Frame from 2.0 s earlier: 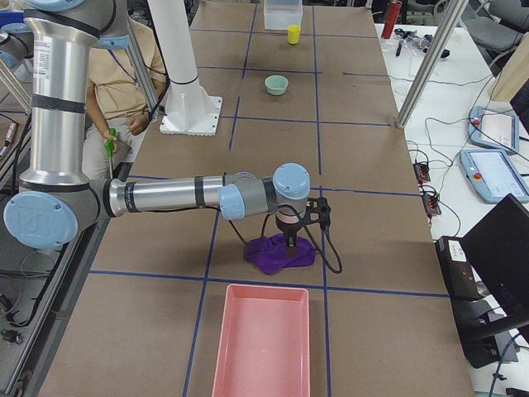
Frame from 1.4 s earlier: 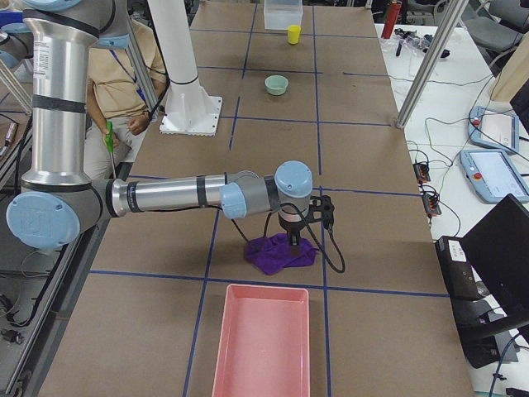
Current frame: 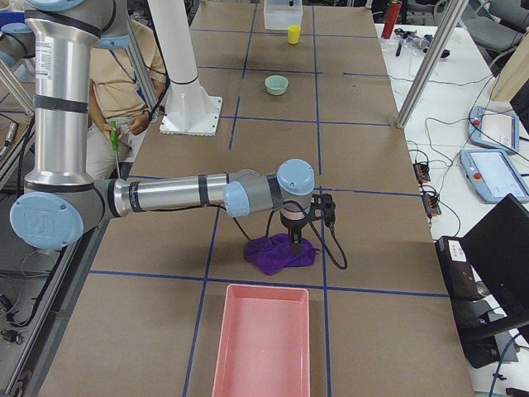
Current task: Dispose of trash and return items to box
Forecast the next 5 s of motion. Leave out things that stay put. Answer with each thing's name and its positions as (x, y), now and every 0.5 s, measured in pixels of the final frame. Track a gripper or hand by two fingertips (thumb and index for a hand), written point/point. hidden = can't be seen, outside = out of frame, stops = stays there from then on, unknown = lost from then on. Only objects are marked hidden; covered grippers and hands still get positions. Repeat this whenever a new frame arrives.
yellow cup: (293, 34) (293, 34) (293, 34) (293, 34) (295, 28) (298, 23) (295, 16) (288, 7) (284, 3) (284, 8) (284, 13)
robot's left gripper: (293, 5)/(290, 11) (298, 16)/(295, 23) (296, 23)/(293, 30) (295, 28)/(293, 35) (292, 37)/(291, 40) (296, 35)/(296, 36) (297, 9)/(297, 9) outside (282, 3)/(282, 4) (281, 13)/(281, 13) (283, 15)/(283, 16)

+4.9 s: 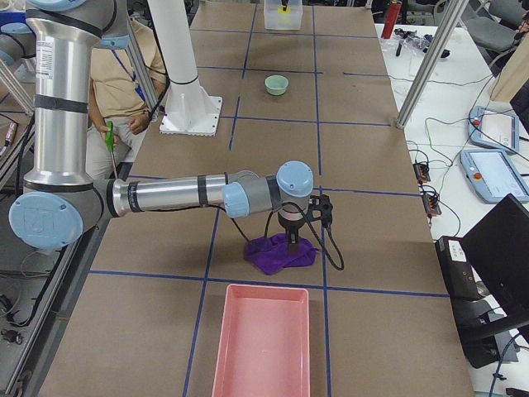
purple cloth: (279, 253) (279, 253) (279, 253) (279, 253) (279, 253) (280, 252) (276, 261) (271, 273) (263, 296) (249, 339) (247, 354)
hand on the left: (112, 130)/(112, 143) (112, 130)/(112, 143) (111, 130)/(110, 143) (110, 130)/(108, 143) (110, 131)/(107, 143) (111, 132)/(107, 143) (113, 133)/(111, 145) (115, 134)/(114, 147) (117, 138)/(116, 150) (118, 145)/(115, 156) (119, 149)/(116, 159)
hand on the right: (127, 123)/(130, 131) (127, 123)/(130, 131) (128, 123)/(130, 131) (128, 123)/(130, 131) (128, 123)/(131, 131) (128, 123)/(131, 131) (127, 123)/(130, 131) (126, 123)/(129, 131) (122, 129)/(124, 137) (112, 143)/(113, 153) (110, 148)/(112, 159)
robot's left gripper: (283, 15)/(283, 16) (289, 13)/(287, 15) outside/(298, 2) outside outside outside outside (313, 12)/(312, 16) (307, 33)/(306, 39) (295, 51)/(294, 59) (282, 70)/(281, 78)
robot's right gripper: (290, 223)/(292, 249) (287, 224)/(289, 249) (282, 239)/(285, 264) (282, 240)/(283, 264) (276, 241)/(278, 263) (274, 255)/(274, 259) (281, 241)/(282, 243) (279, 253)/(279, 256) (269, 291)/(269, 294) (254, 337)/(254, 340) (247, 346)/(248, 363)

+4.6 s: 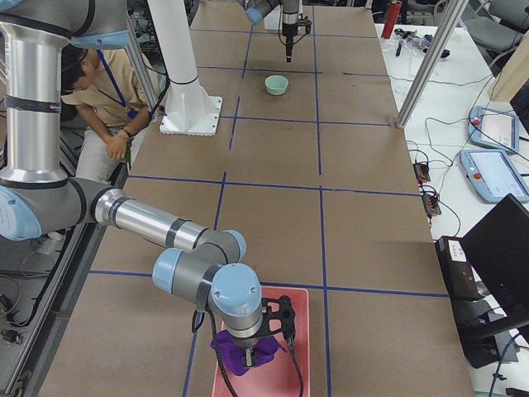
purple cloth: (246, 350) (248, 355) (250, 360) stops
light green bowl: (276, 84) (276, 84) (276, 85) (276, 86) (291, 65) hidden hidden hidden hidden hidden hidden
robot's left gripper: (289, 57)/(288, 65) (281, 73)/(280, 81) (277, 79)/(275, 87) (275, 84)/(275, 86) (286, 72)/(286, 72) (301, 35)/(301, 36) outside/(305, 0) outside outside stops
robot's right gripper: (252, 345)/(252, 348) (247, 342)/(248, 364) (265, 309)/(269, 345) (279, 281)/(284, 314) (285, 258)/(288, 288) (287, 242)/(290, 271) (290, 228)/(292, 257) (290, 227)/(292, 255) stops

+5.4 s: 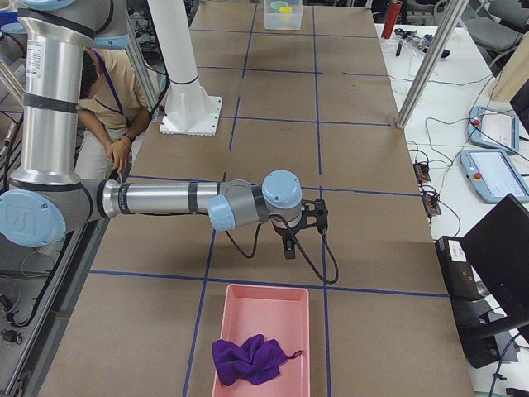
green-handled stick: (118, 176) (111, 162) (109, 156) (108, 155) (111, 156) (112, 158) (111, 158) (111, 163) (111, 168) stops
hand on the left: (117, 155)/(114, 166) (110, 143)/(110, 158) (108, 139)/(108, 155) (108, 138)/(108, 154) (109, 142)/(109, 156) (109, 142)/(109, 155) (107, 138)/(107, 151) (107, 141)/(106, 153) (107, 144)/(106, 155) stops
hand on the right: (108, 153)/(112, 166) (103, 143)/(104, 154) (101, 139)/(101, 149) (100, 138)/(100, 149) (104, 142)/(104, 153) (106, 144)/(107, 156) (105, 140)/(108, 154) (103, 134)/(105, 146) (101, 128)/(103, 138) (98, 109)/(99, 116) (95, 80)/(94, 83)
robot's left gripper: outside outside (298, 5)/(296, 9) (289, 9)/(286, 15) (288, 8)/(286, 13) outside/(290, 3) outside/(285, 5) stops
robot's right gripper: (289, 225)/(291, 253) (292, 233)/(294, 261) (292, 235)/(294, 263) (289, 239)/(289, 267) (285, 228)/(285, 255) (274, 225)/(274, 252) (274, 224)/(275, 251) (277, 223)/(279, 249) (289, 219)/(292, 245) (287, 221)/(290, 247) (281, 226)/(282, 252)

